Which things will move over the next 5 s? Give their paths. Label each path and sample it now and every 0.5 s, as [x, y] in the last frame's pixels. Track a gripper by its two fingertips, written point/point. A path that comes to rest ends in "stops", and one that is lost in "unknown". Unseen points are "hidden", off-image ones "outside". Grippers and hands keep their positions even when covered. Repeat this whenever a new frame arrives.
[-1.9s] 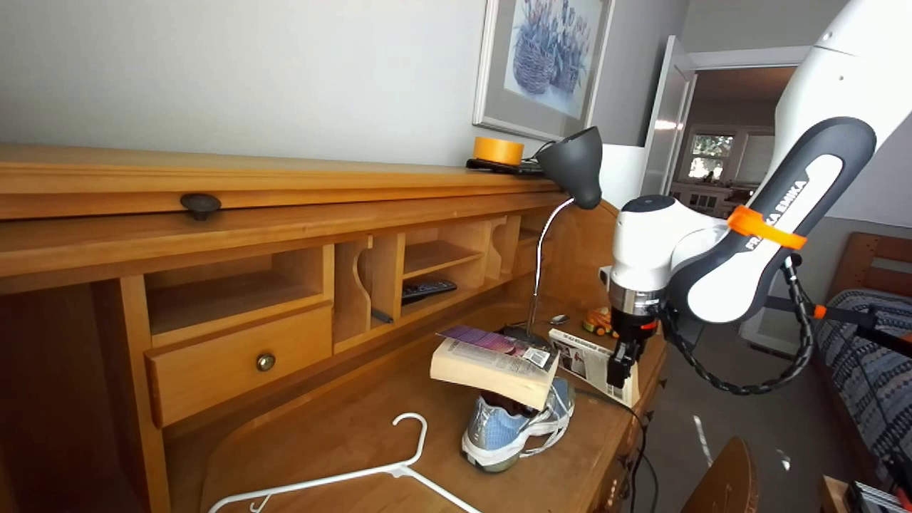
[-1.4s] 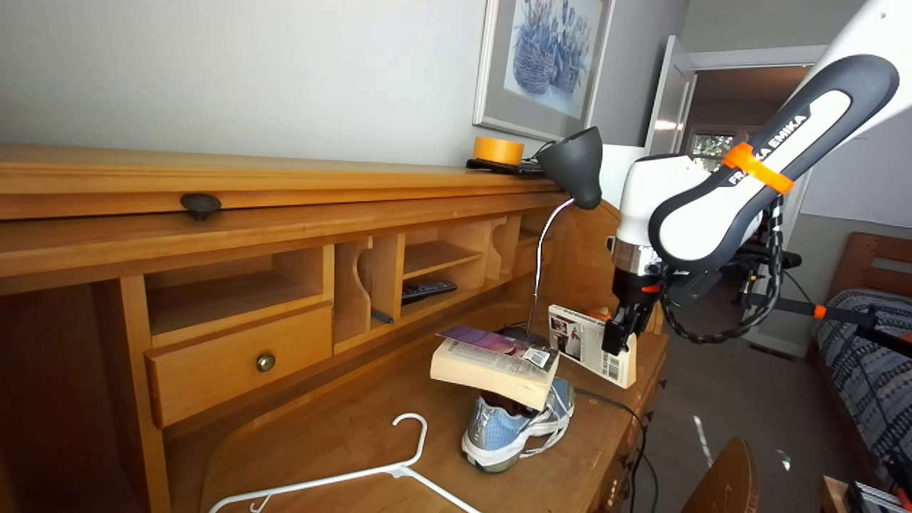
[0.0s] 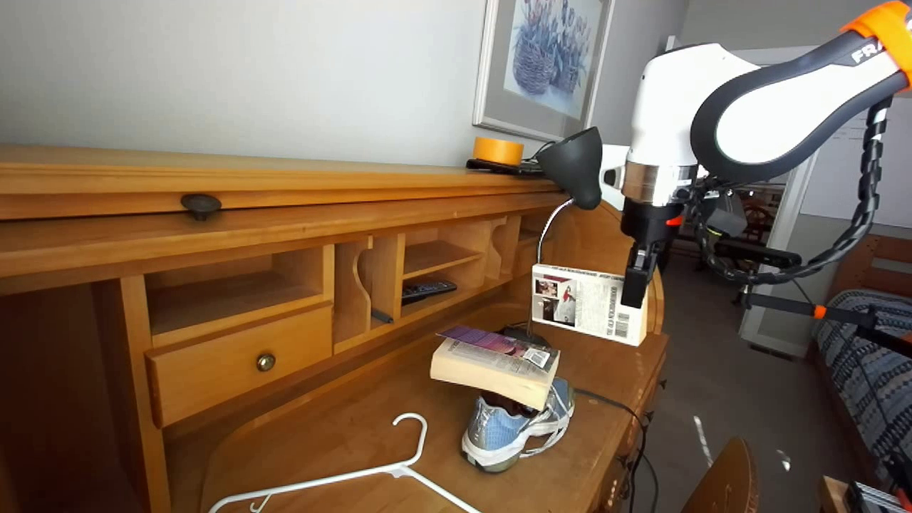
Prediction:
white paperback book: [589, 304] [566, 305] [538, 293] [524, 292] [515, 300] [509, 310] [504, 320] [502, 325] [500, 328] [499, 332] [498, 335]
gripper: [635, 305]/[633, 312] [615, 302]/[616, 311] [586, 288]/[588, 298] [575, 286]/[576, 297] [568, 298]/[569, 310] [563, 306]/[564, 319] [558, 315]/[559, 328] [554, 322]/[556, 335] [552, 325]/[553, 339] [552, 330]/[554, 344] [552, 332]/[554, 346]

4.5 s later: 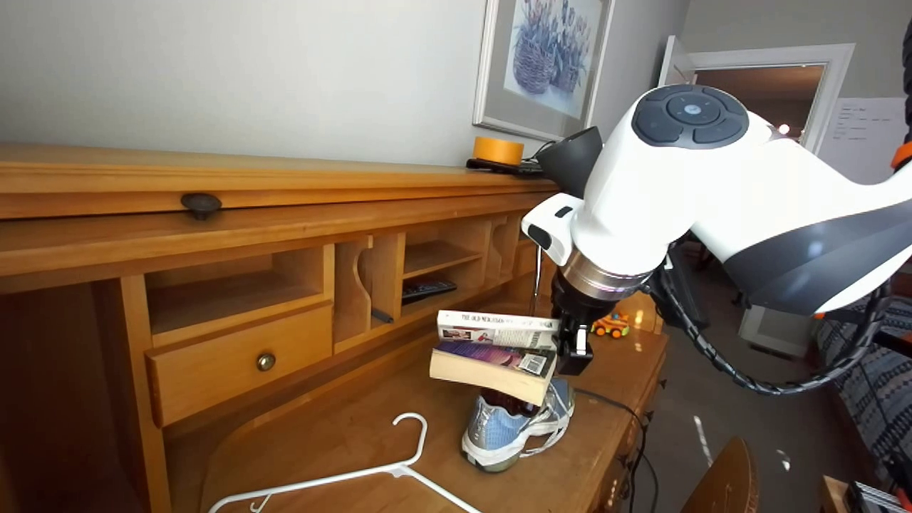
gripper: [552, 331]/[554, 344] [552, 333]/[554, 346] [552, 338]/[553, 352] [551, 339]/[552, 353] [552, 341]/[553, 355] [552, 341]/[553, 360] [553, 333]/[556, 383] [553, 332]/[557, 390] [569, 332]/[568, 389] [588, 311]/[575, 359] [619, 291]/[594, 324]

